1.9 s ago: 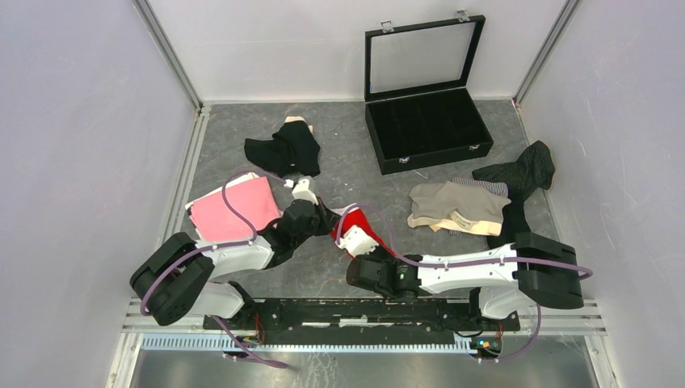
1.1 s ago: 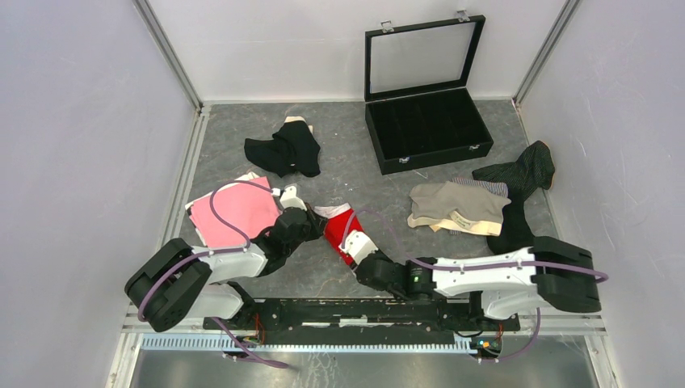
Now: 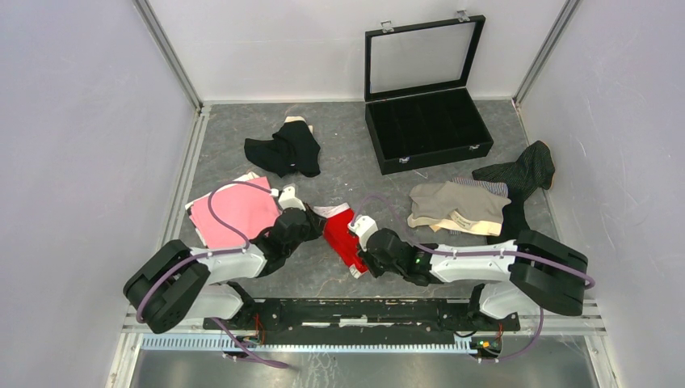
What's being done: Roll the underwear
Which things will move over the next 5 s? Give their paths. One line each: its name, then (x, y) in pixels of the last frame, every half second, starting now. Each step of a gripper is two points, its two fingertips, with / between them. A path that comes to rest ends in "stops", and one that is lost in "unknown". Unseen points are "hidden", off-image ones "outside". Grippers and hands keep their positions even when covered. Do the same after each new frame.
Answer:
robot's left gripper: (324, 218)/(325, 218) (320, 201)/(323, 200) (336, 213)/(336, 213) (337, 216)/(337, 216) (339, 213)/(339, 213) (337, 220)/(337, 220) (336, 221)/(336, 221) (340, 216)/(340, 216) (335, 233)/(335, 233) (320, 247)/(320, 247) (333, 229)/(333, 229)
robot's right gripper: (363, 260)/(363, 260) (360, 259)/(360, 259) (360, 258)/(360, 258) (356, 260)/(356, 259) (354, 261)/(356, 258) (351, 262)/(353, 260) (354, 268)/(356, 267) (350, 265)/(355, 258) (378, 234)/(380, 231) (379, 244)/(381, 242) (371, 256)/(373, 253)

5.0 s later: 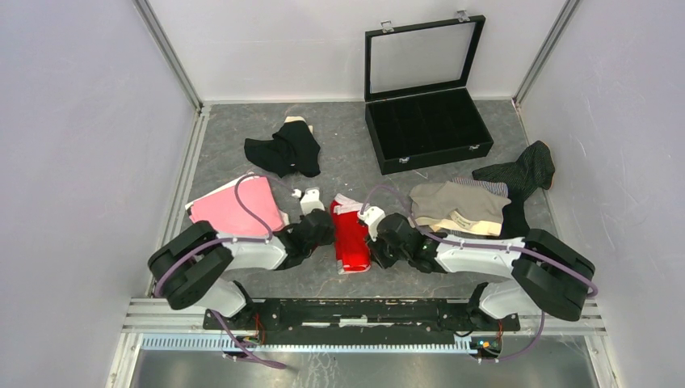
robot's left gripper: (334, 227)/(334, 227) (322, 224)/(327, 224) (332, 243)/(351, 244) (332, 250)/(352, 250) (340, 251)/(346, 250) (344, 251)/(345, 251) (347, 250)/(348, 250) (349, 249)/(350, 249) (349, 249)/(350, 248) (350, 248)/(351, 248) (325, 242)/(337, 241)
robot's right gripper: (371, 257)/(373, 254) (385, 242)/(392, 236) (392, 217)/(415, 201) (390, 220)/(412, 201) (386, 226)/(406, 201) (376, 272)/(373, 245) (373, 273)/(365, 251) (364, 267)/(355, 247) (358, 263)/(352, 247) (359, 262)/(359, 261) (356, 273)/(356, 273)

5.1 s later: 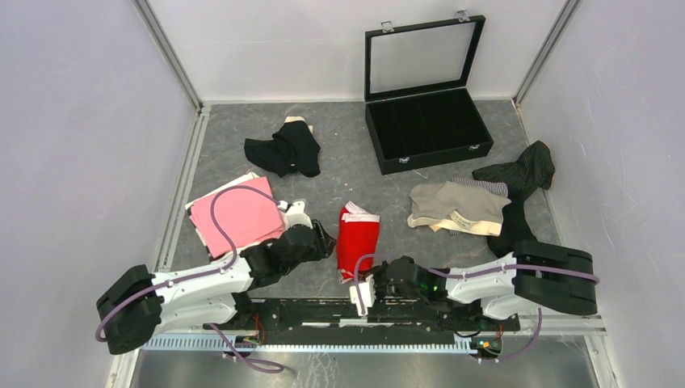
robot's left gripper: (326, 241)/(336, 240) (330, 243)/(330, 243) (331, 239)/(331, 239) (334, 243)/(334, 243) (352, 252)/(352, 252) (360, 257)/(360, 257) (352, 252)/(352, 252) stops
robot's right gripper: (355, 274)/(355, 274) (353, 274)/(353, 274) (353, 268)/(353, 268) (358, 259)/(358, 259) (360, 258)/(360, 258) (360, 258)/(360, 258) (360, 258)/(360, 257) (364, 256)/(366, 254) (372, 254)/(374, 252) (375, 260)/(379, 256) (368, 263)/(378, 241)

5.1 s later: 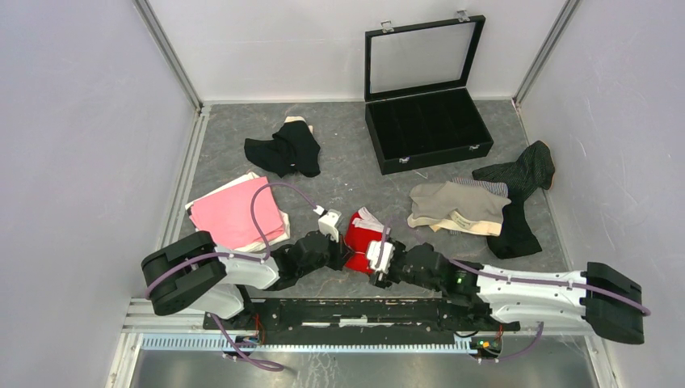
red underwear with white waistband: (365, 242) (365, 239) (366, 237) (363, 239) (358, 247) (352, 256) stops
robot's left gripper: (354, 251)/(354, 251) (355, 252)/(355, 252) (356, 251)/(356, 251) (355, 251)/(355, 251) (335, 225)/(337, 226) (332, 232)/(332, 232) (350, 255)/(350, 255) (346, 264)/(346, 264) (345, 263)/(345, 263) (336, 245)/(336, 245) (354, 255)/(354, 255)
robot's right gripper: (365, 271)/(372, 247) (361, 280)/(360, 258) (358, 270)/(357, 255) (360, 263)/(360, 263) (357, 272)/(357, 272) (352, 278)/(352, 278) (352, 279)/(352, 279) (354, 277)/(354, 277) (356, 271)/(356, 271) (359, 263)/(359, 263) (360, 261)/(360, 261)

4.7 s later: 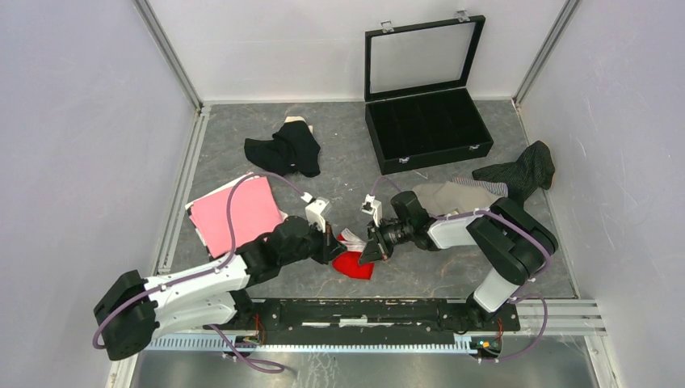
robot's left gripper: (347, 248)/(347, 248) (357, 258)/(357, 258) (351, 256)/(351, 256) (348, 253)/(348, 253) stops
robot's right gripper: (360, 261)/(360, 261) (360, 261)/(360, 261) (360, 261)/(360, 261) (362, 259)/(362, 258) (366, 257)/(369, 253) (369, 259)/(372, 253) (377, 268)/(381, 263) (376, 251)/(382, 239) (361, 276)/(366, 248) (355, 282)/(353, 258) (356, 270)/(355, 254)

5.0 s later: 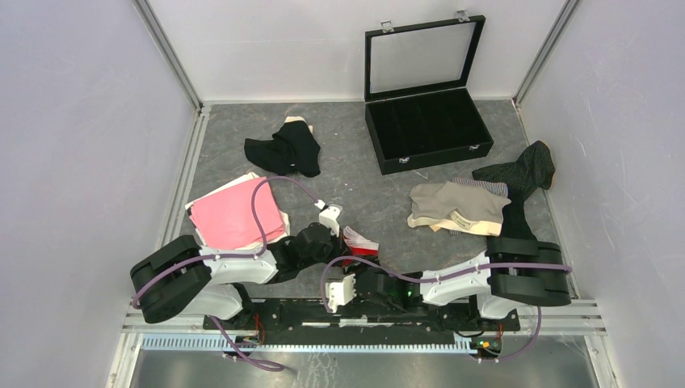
red underwear with white waistband: (361, 250) (354, 247) (349, 250) (344, 254) (343, 253) (347, 253) stops
robot's left gripper: (351, 251)/(351, 251) (343, 247)/(343, 247) (309, 231)/(309, 231) (310, 237)/(310, 237) (322, 239)/(322, 239) (340, 245)/(340, 245) (347, 244)/(347, 244) stops
robot's right gripper: (356, 269)/(355, 255) (355, 263)/(355, 260) (348, 265)/(348, 262) (344, 267)/(345, 264) (344, 260)/(345, 258) (347, 256)/(348, 255) (348, 255)/(349, 254) (350, 253)/(350, 252) (353, 250)/(354, 249) (355, 248)/(356, 248) (354, 249)/(359, 246)

